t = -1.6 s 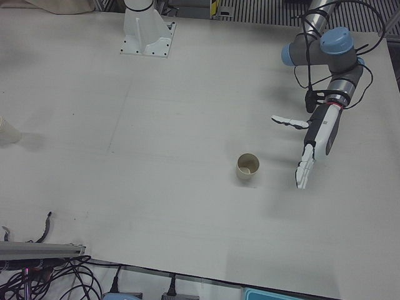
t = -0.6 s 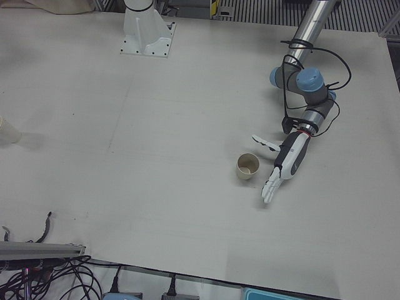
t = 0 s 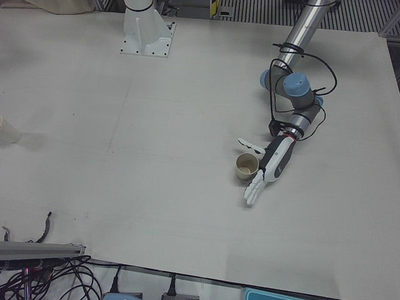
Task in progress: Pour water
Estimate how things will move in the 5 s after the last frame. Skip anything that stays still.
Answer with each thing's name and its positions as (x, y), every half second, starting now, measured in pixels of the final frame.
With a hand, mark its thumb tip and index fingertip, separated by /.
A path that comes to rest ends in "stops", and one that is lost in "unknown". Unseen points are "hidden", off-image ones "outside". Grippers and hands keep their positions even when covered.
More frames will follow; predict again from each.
beige cup: (247, 166) (248, 162) (250, 159) (247, 148) (243, 137) (233, 133) (226, 130) (230, 130) (234, 130) (236, 131) (237, 132)
right robot hand: (238, 139)/(246, 198) (243, 145)/(241, 184) (247, 151)/(237, 170) (246, 141)/(234, 157) (244, 131)/(231, 144) (235, 128)/(221, 140) (228, 125)/(213, 136) (232, 125)/(217, 136) (236, 125)/(222, 136) (238, 125)/(224, 137) (240, 126)/(225, 137)
left robot hand: outside outside outside outside outside outside outside outside (13, 114)/(0, 150) (15, 117)/(4, 146) (16, 121)/(9, 141)

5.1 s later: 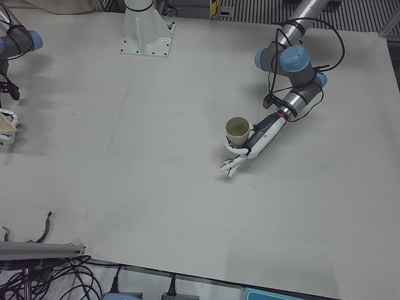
beige cup: (238, 132) (189, 118) (140, 104) (99, 92) (93, 89) (90, 87) (113, 104) (136, 120) (197, 139) (291, 159) (305, 163)
off-white paper cup: (4, 126) hidden hidden hidden hidden (56, 58) hidden hidden hidden hidden hidden
right robot hand: (240, 126)/(225, 137) (191, 112)/(177, 125) (143, 99)/(129, 112) (103, 87)/(89, 101) (97, 84)/(84, 98) (94, 82)/(81, 97) (116, 98)/(103, 114) (138, 113)/(125, 130) (198, 131)/(184, 148) (291, 149)/(276, 169) (301, 146)/(289, 170)
left robot hand: (17, 122)/(11, 139) outside outside outside outside (64, 59)/(60, 76) outside outside outside outside outside

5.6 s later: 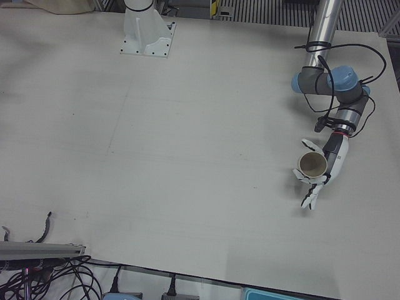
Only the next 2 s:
beige cup: (312, 166) (313, 156) (315, 146) (309, 137) (293, 129)
right robot hand: (302, 140)/(294, 169) (314, 141)/(306, 183) (325, 143)/(318, 197) (322, 139)/(323, 204) (300, 130)/(319, 201)

